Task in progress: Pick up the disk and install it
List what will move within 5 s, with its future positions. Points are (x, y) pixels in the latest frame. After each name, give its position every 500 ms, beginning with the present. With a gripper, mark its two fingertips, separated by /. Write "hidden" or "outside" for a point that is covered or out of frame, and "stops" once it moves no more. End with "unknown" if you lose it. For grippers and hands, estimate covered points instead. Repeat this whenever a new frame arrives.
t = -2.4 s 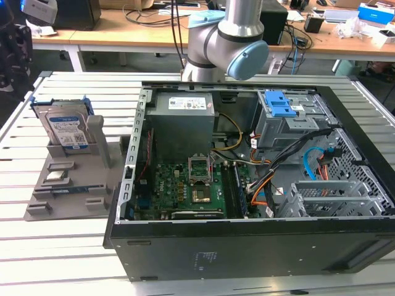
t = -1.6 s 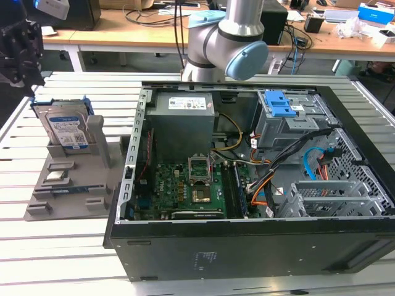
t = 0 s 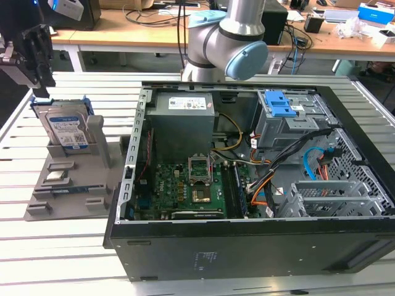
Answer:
gripper: (51, 87)/(45, 97) (55, 88)/(50, 98) (57, 91)/(52, 101) (59, 93)/(54, 103) (60, 97)/(55, 107) (62, 99)/(57, 109) (63, 97)/(58, 107) (62, 97)/(58, 107) (59, 99)/(55, 108) (57, 102)/(53, 112) (58, 106)/(54, 116)

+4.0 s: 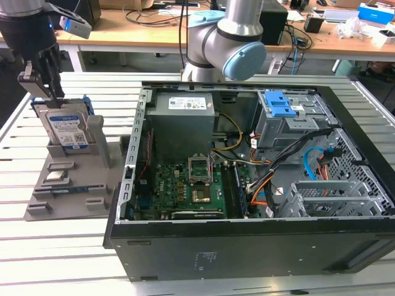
gripper: (59, 99)/(55, 108) (57, 102)/(53, 112) (58, 106)/(54, 116) (60, 111)/(56, 120) stops

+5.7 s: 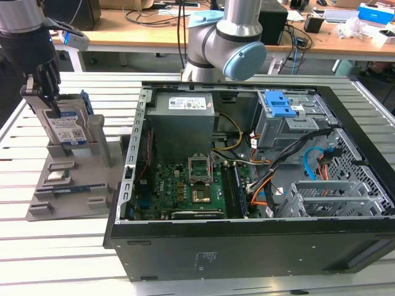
hard drive in blue caddy: (65, 120) (63, 117) (62, 114) (61, 111) (59, 107) (58, 104) (56, 101) (55, 96) (53, 91) (52, 86) (50, 81)
gripper: (58, 109)/(55, 117) (57, 106)/(54, 114) (55, 102)/(52, 110) (54, 98)/(51, 106) (52, 94)/(49, 102) (51, 90)/(47, 98) (49, 85)/(46, 93) (47, 80)/(44, 88) (46, 75)/(42, 83) (44, 70)/(40, 77) (42, 63)/(38, 70)

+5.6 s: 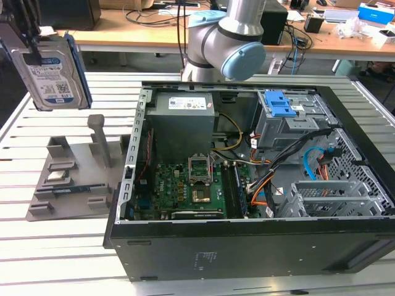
hard drive in blue caddy: (48, 74) (46, 69) (45, 62) (43, 55) (41, 48) (38, 40) (36, 32) (34, 24) (32, 18) (29, 12) (27, 6)
gripper: (39, 55)/(35, 63) (37, 49)/(33, 56) (35, 43)/(31, 50) (33, 36)/(28, 43) (30, 26)/(25, 33) (27, 20)/(22, 26) (24, 11)/(19, 17) (22, 4)/(17, 10) outside outside outside

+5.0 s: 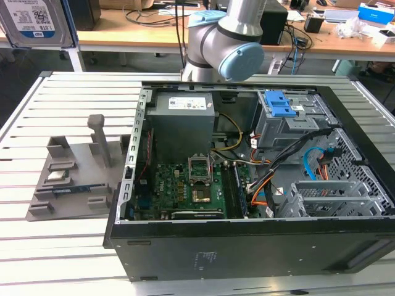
hard drive in blue caddy: (27, 6) (35, 6) (43, 6) (51, 5) (59, 5) (71, 5) (82, 5) (93, 5) (102, 5) (111, 5) (123, 5)

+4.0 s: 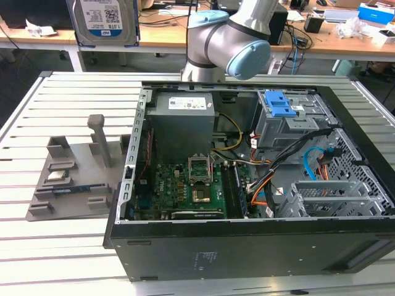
hard drive in blue caddy: (102, 5) (111, 5) (123, 5) (136, 6) (146, 6) (157, 6) (167, 6) (176, 6) (186, 6) (196, 6) (206, 6)

